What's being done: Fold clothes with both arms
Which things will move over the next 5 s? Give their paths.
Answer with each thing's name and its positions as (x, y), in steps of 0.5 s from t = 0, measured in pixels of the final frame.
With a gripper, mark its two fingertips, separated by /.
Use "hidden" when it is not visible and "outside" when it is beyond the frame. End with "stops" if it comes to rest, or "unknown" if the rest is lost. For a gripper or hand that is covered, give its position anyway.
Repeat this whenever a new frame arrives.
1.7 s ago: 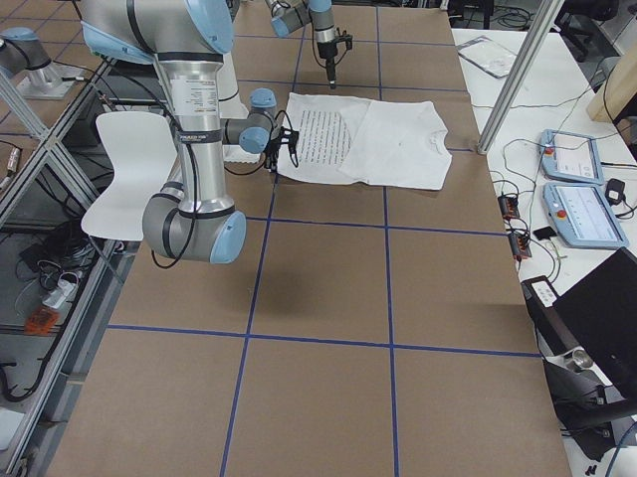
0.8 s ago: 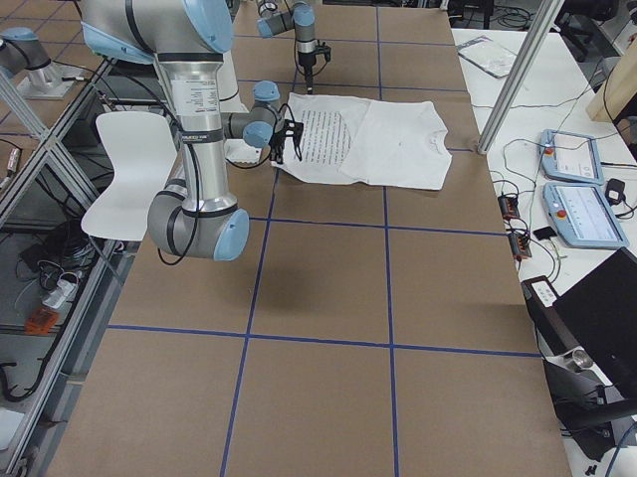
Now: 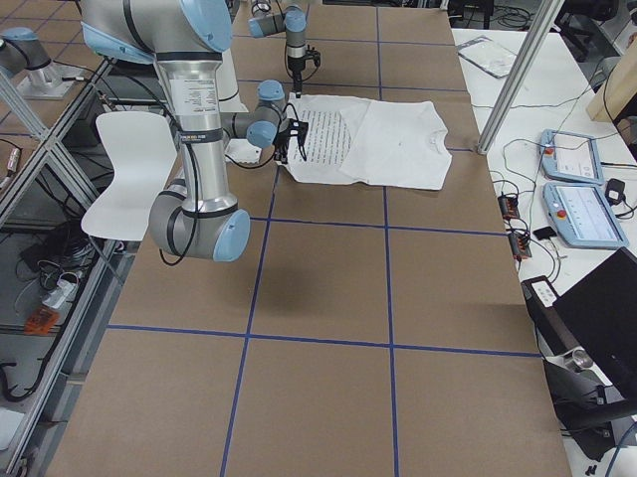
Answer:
white printed T-shirt: (364, 141) (364, 141) (364, 141) (364, 141) (364, 141) (364, 139) (363, 138) (360, 137) (354, 135) (348, 134) (353, 134)
robot's left gripper: (296, 91)/(298, 99) (295, 92)/(297, 99) (294, 93)/(295, 100) (294, 95)/(295, 99) (294, 97)/(294, 97) (293, 90)/(293, 90) (288, 81)/(288, 81) (273, 73)/(273, 73) (262, 69)/(262, 69) (278, 67)/(278, 67) (301, 67)/(301, 68)
robot's right gripper: (285, 163)/(285, 163) (286, 162)/(286, 163) (286, 162)/(286, 163) (287, 162)/(287, 163) (287, 163)/(287, 163) (290, 158)/(290, 159) (290, 151)/(290, 152) (274, 139)/(274, 140) (262, 131)/(262, 132) (284, 132)/(284, 133) (320, 137)/(319, 138)

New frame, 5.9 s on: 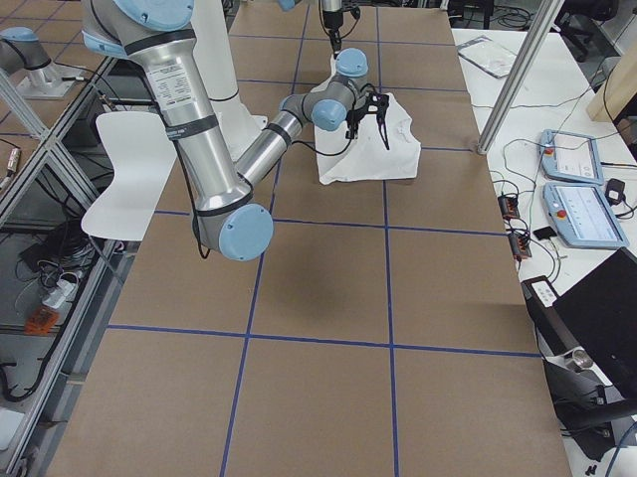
robot's left gripper: (335, 60)/(336, 60) (353, 65)/(353, 65) (360, 69)/(360, 70) (373, 73)/(373, 73) (388, 76)/(388, 76) (395, 78)/(395, 78) (396, 78)/(396, 78) (396, 79)/(397, 79) (396, 74)/(401, 79) (394, 67)/(403, 75) (392, 63)/(401, 70)
robot's right gripper: (354, 137)/(354, 138) (365, 145)/(365, 146) (380, 146)/(380, 147) (395, 147)/(395, 148) (410, 148)/(410, 149) (417, 151)/(417, 152) (416, 154)/(416, 155) (413, 153)/(413, 155) (412, 159)/(410, 174) (396, 150)/(394, 172) (364, 155)/(361, 174)

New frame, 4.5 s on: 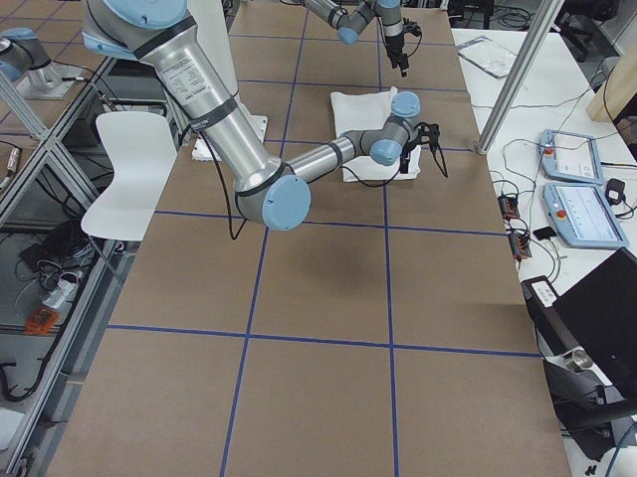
white printed T-shirt: (376, 137) (376, 137) (376, 137) (376, 137) (376, 137) (369, 145) (355, 160) (337, 168) (318, 173) (299, 179) (293, 181)
robot's left gripper: (394, 67)/(403, 75) (392, 63)/(401, 70) (392, 62)/(401, 69) (392, 62)/(400, 69) (392, 62)/(400, 69) (392, 62)/(400, 69) (394, 60)/(402, 67) (394, 60)/(403, 66) (390, 65)/(397, 72) (355, 86)/(360, 93) (318, 113)/(325, 121)
robot's right gripper: (395, 150)/(393, 172) (364, 155)/(361, 175) (358, 165)/(356, 180) (355, 167)/(353, 179) (354, 168)/(354, 169) (347, 175)/(347, 175) (312, 190)/(312, 190) (243, 177)/(243, 178) (227, 168)/(227, 178) (263, 147)/(262, 169) (282, 138)/(281, 160)

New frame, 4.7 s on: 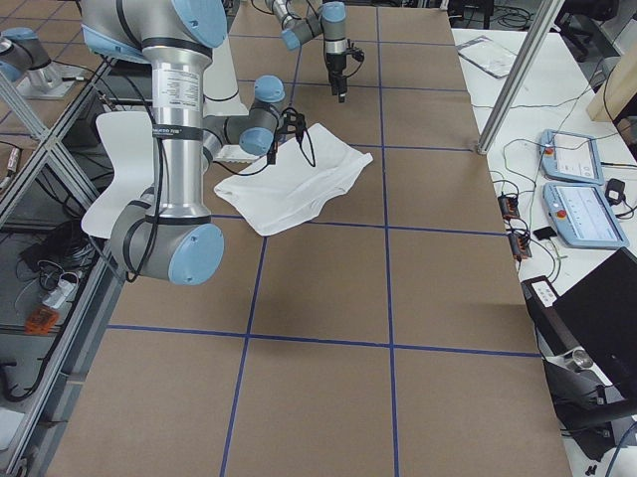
white printed T-shirt: (293, 181) (293, 181) (293, 181) (295, 179) (307, 170) (319, 162) (350, 157) (364, 155) stops
robot's left gripper: (338, 94)/(345, 101) (317, 119)/(324, 126) (316, 125)/(322, 132) (315, 127)/(319, 132) (317, 127)/(317, 127) (348, 116)/(348, 117) (394, 119)/(394, 119) (415, 123)/(415, 124) (419, 120)/(421, 122) (412, 105)/(417, 111) (384, 84)/(388, 90)
robot's right gripper: (272, 142)/(271, 164) (284, 138)/(282, 160) (285, 138)/(284, 161) (286, 139)/(284, 161) (289, 140)/(287, 162) (294, 142)/(292, 164) (297, 142)/(295, 164) (300, 138)/(298, 160) (306, 137)/(304, 159) (311, 138)/(309, 159) (318, 140)/(318, 157)

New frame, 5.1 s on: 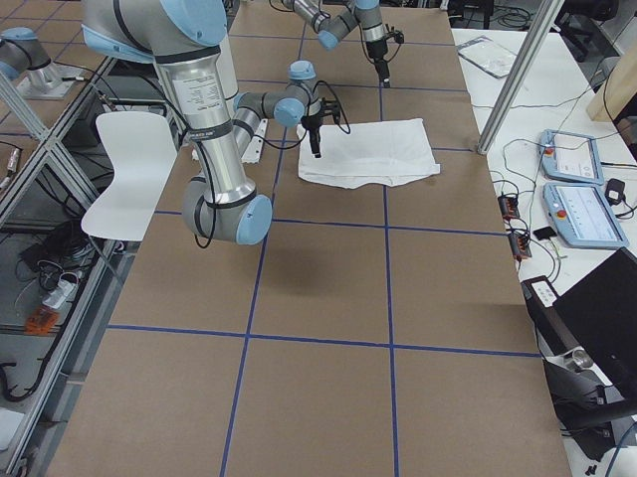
robot's left gripper: (378, 81)/(382, 86) (357, 77)/(360, 83) (354, 80)/(356, 86) (352, 82)/(354, 88) (349, 85)/(351, 91) (345, 89)/(347, 95) stops
robot's right gripper: (318, 142)/(319, 159) (315, 156)/(319, 170) (312, 162)/(317, 175) (313, 168)/(319, 180) (315, 176)/(322, 189) (313, 200)/(321, 212) (319, 173)/(328, 186) (305, 156)/(315, 170) (304, 162)/(314, 174) (308, 169)/(318, 180) (308, 172)/(317, 183)

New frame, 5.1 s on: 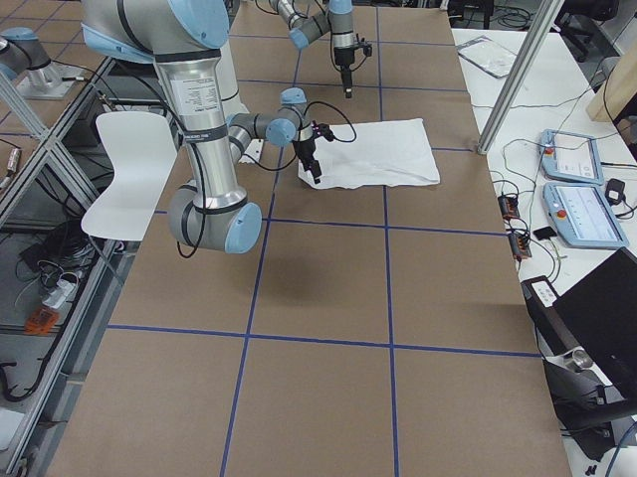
robot's left gripper: (346, 93)/(348, 99) (346, 93)/(348, 99) (346, 93)/(348, 98) (347, 91)/(348, 96) (330, 102)/(332, 107) (295, 120)/(299, 127) (295, 124)/(298, 131) (298, 124)/(302, 131) (299, 129)/(303, 135) (304, 129)/(308, 134) (307, 130)/(309, 132)
robot's right gripper: (308, 173)/(318, 184) (317, 182)/(327, 193) (313, 201)/(323, 214) (322, 171)/(332, 185) (318, 152)/(325, 169) stops

